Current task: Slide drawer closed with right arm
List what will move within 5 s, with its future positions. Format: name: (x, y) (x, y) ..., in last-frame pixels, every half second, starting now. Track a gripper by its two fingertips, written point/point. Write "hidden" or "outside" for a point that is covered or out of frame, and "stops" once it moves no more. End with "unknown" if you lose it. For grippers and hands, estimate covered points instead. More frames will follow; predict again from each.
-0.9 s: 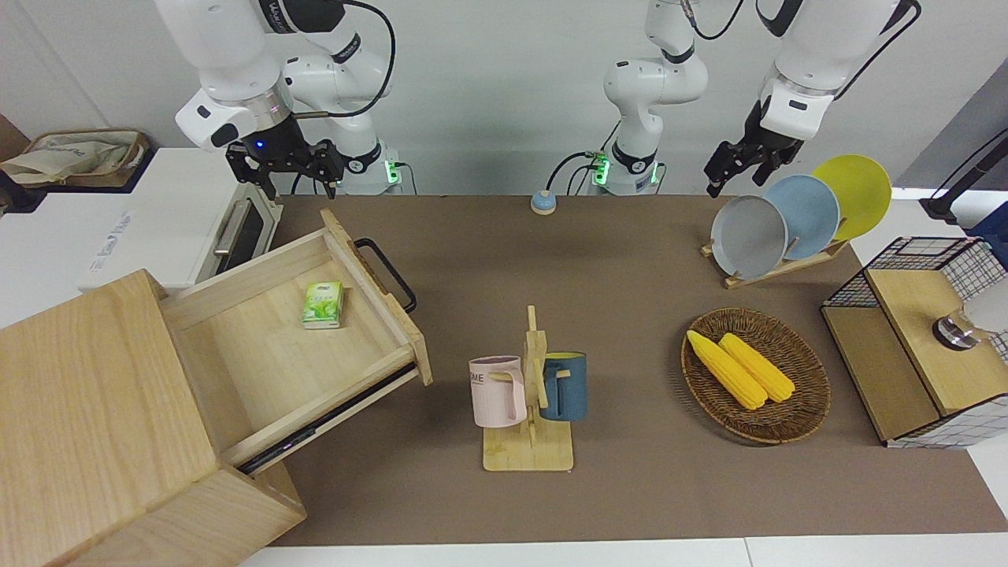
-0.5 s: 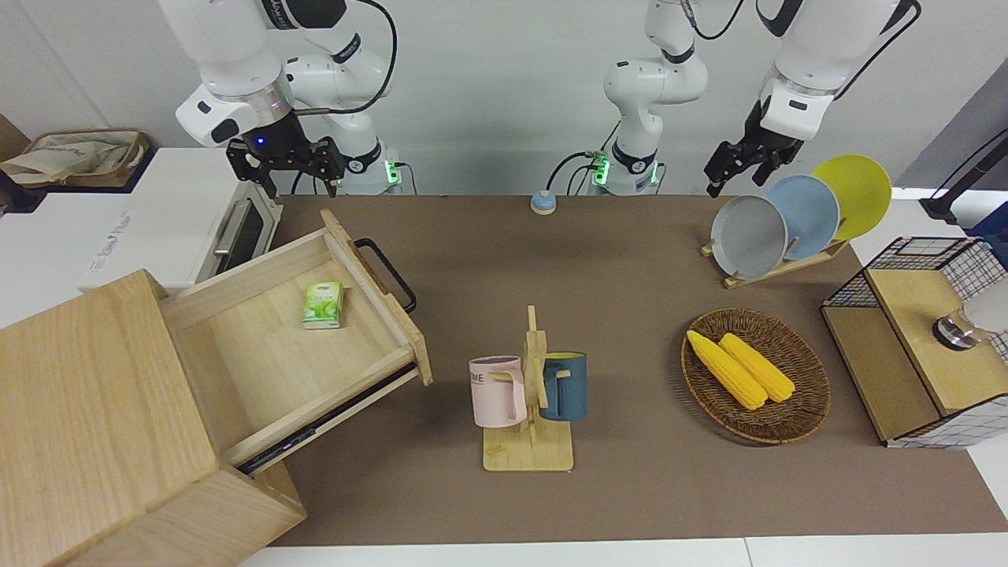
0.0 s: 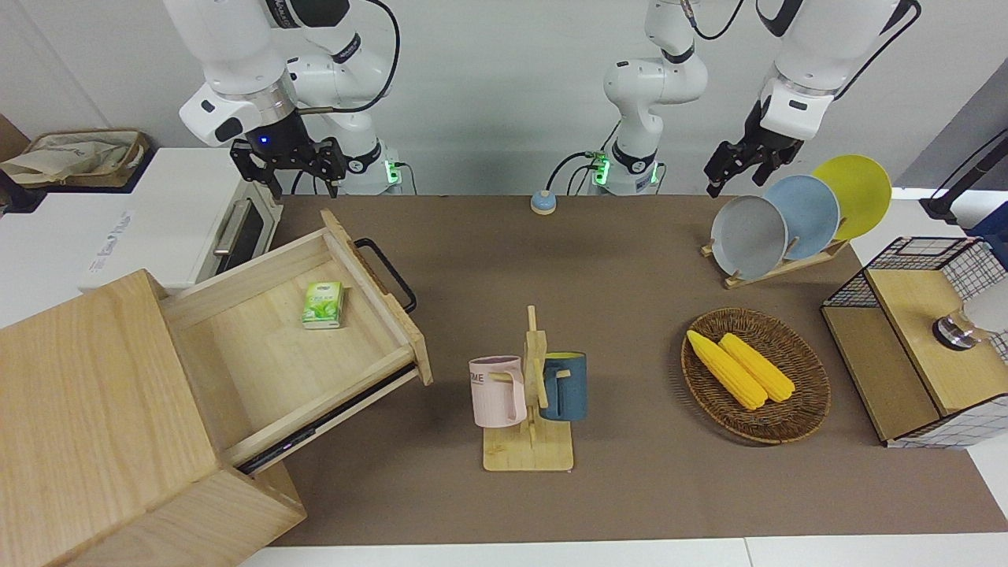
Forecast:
wooden drawer with black handle: (290, 340) (290, 340) (290, 340) (290, 340) (290, 340) (290, 340) (290, 340) (290, 340) (279, 346) (246, 363) (209, 383)
small green packet: (323, 304) (323, 304) (323, 304) (323, 304) (323, 304) (323, 304) (323, 304) (323, 304) (312, 310) (278, 327) (239, 346)
left gripper: (277, 197)/(334, 197) (324, 194)/(347, 198) (365, 201)/(378, 207) (405, 209)/(410, 216) (446, 217)/(443, 225) (438, 238)/(434, 246) (430, 259)/(425, 267) (421, 280)/(416, 288) (403, 290)/(398, 298) (369, 305)/(365, 312) (329, 317)/(325, 324)

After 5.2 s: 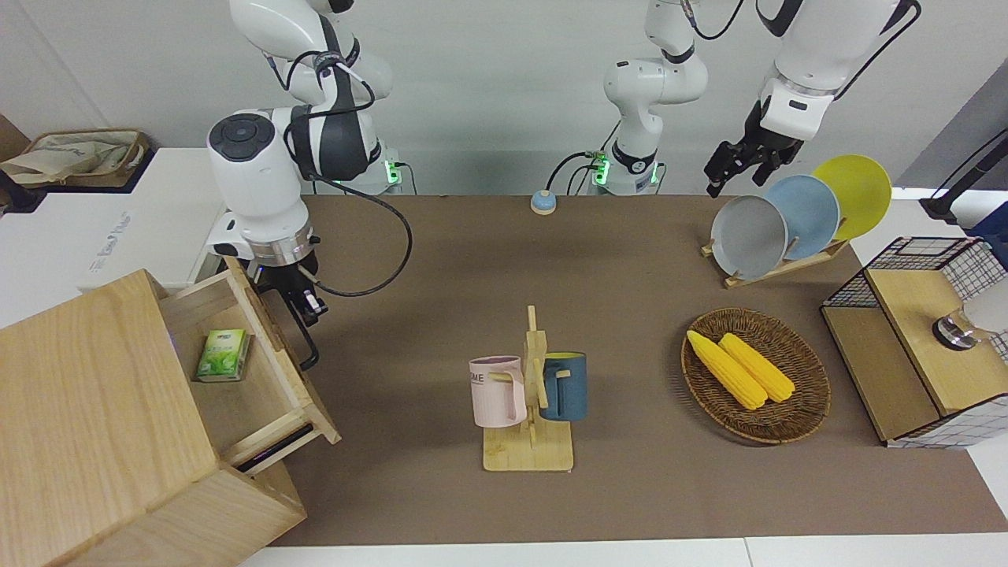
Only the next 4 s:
wooden drawer with black handle: (194, 391) (158, 410) (142, 418) (127, 426) stops
small green packet: (224, 354) (187, 374) hidden hidden hidden hidden hidden hidden hidden
left gripper: (313, 321)/(309, 329) (277, 333)/(272, 341) (258, 338)/(253, 345) (241, 342)/(236, 349) (244, 340)/(240, 348) (266, 328)/(272, 338) (280, 291)/(322, 308) (288, 236)/(347, 245) (289, 200)/(348, 204)

